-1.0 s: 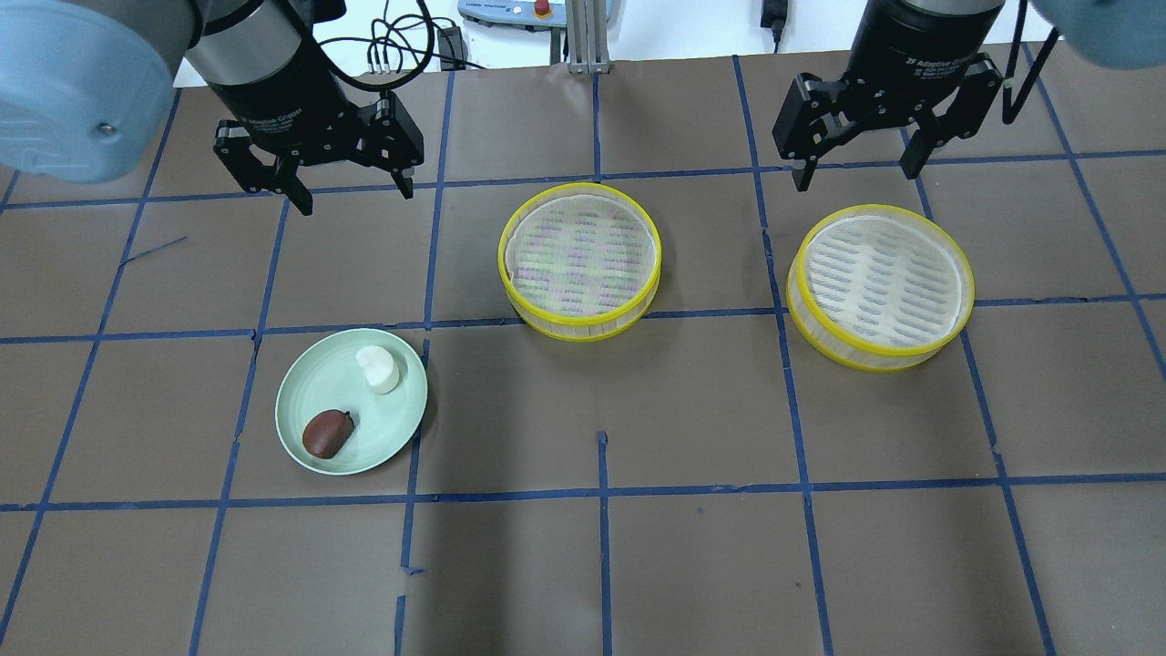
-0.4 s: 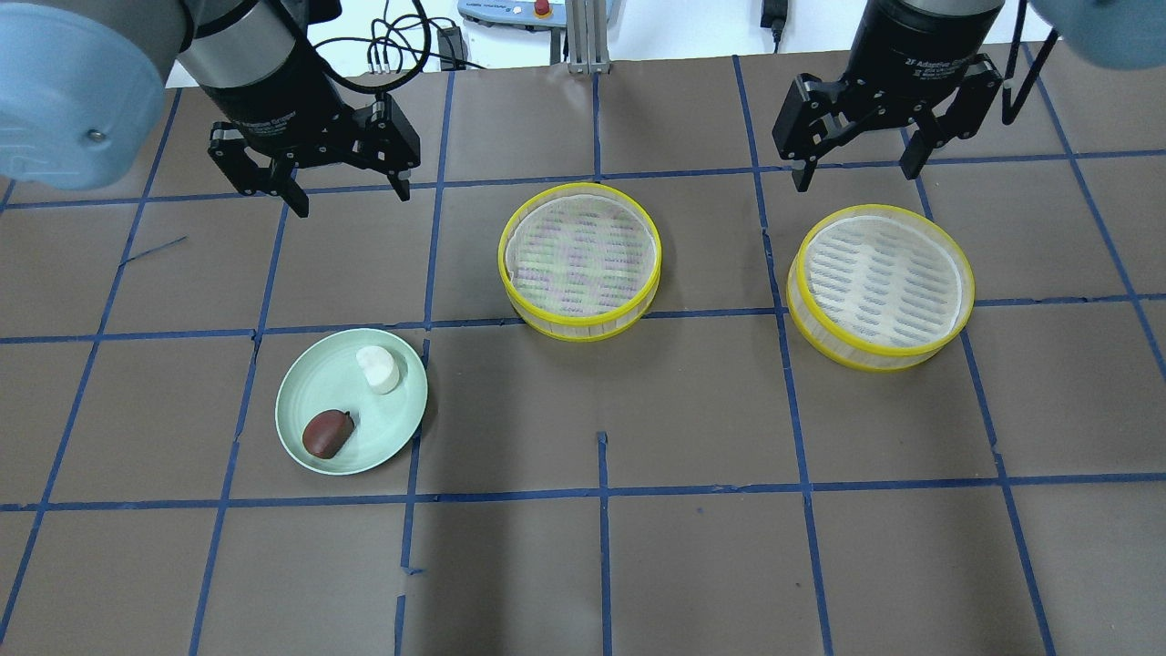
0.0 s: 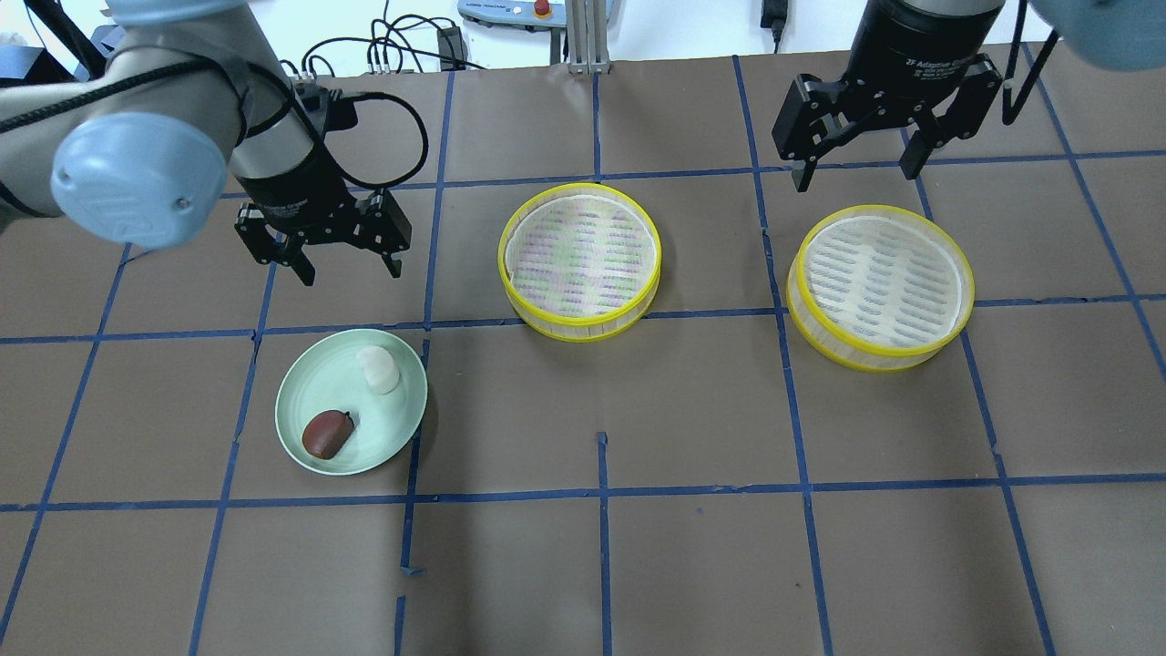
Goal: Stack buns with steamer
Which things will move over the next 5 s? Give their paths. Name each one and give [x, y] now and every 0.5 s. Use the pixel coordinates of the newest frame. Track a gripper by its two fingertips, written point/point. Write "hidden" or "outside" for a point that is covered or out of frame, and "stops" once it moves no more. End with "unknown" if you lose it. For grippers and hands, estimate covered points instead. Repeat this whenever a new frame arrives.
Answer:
white bun: [377, 368] [377, 368] [377, 368] [378, 365] [375, 333] [450, 270] [537, 231] [559, 240] [553, 267] [550, 282] [550, 282]
robot's left gripper: [316, 276]/[397, 268] [323, 342]/[391, 332] [348, 367]/[408, 359] [366, 375]/[399, 370] [374, 337]/[380, 336] [468, 256]/[474, 253] [527, 236]/[560, 217] [512, 245]/[569, 212] [423, 271]/[490, 257] [276, 348]/[346, 358] [270, 401]/[334, 415]
robot's right gripper: [802, 184]/[901, 172] [803, 183]/[902, 172] [802, 182]/[902, 171] [802, 183]/[902, 172] [803, 184]/[902, 173] [804, 184]/[903, 173] [805, 184]/[904, 173] [810, 184]/[908, 174] [878, 159]/[967, 158] [902, 199]/[975, 196] [931, 252]/[997, 250]

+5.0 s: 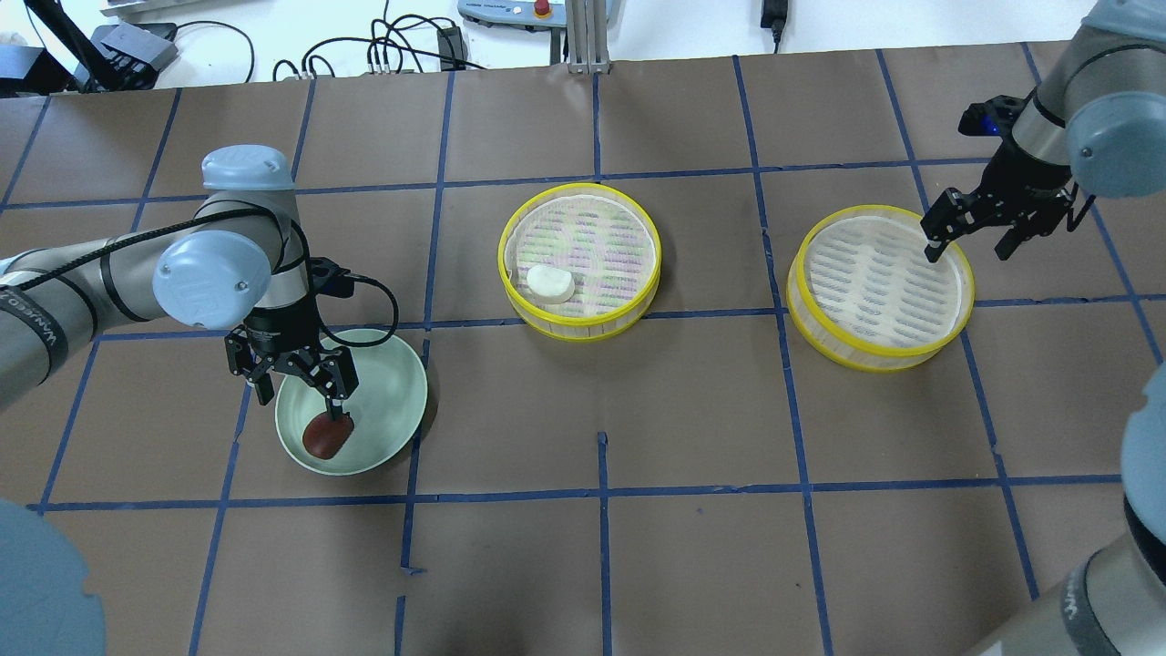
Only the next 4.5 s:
brown bun: [328, 434] [328, 433] [330, 430] [396, 335] [492, 246] [573, 221] [594, 211] [555, 246] stops
yellow-rimmed steamer basket: [880, 288] [880, 288] [880, 288] [881, 268] [880, 241] [867, 225] [862, 222] [837, 220] [842, 233] [865, 264]
robot's left gripper: [270, 401]/[334, 415] [295, 420]/[354, 430] [328, 425]/[343, 427] [375, 333]/[382, 331] [482, 245]/[488, 241] [564, 227]/[581, 215] [550, 233]/[604, 196] [549, 233]/[603, 196] [532, 237]/[589, 207] [530, 248]/[581, 224]
robot's right gripper: [931, 252]/[997, 250] [938, 275]/[1002, 273] [936, 275]/[992, 272] [958, 272]/[966, 272] [961, 237]/[967, 237] [950, 222]/[956, 223] [941, 224]/[947, 224] [920, 219]/[927, 220] [933, 245]/[939, 245] [957, 263]/[963, 263]

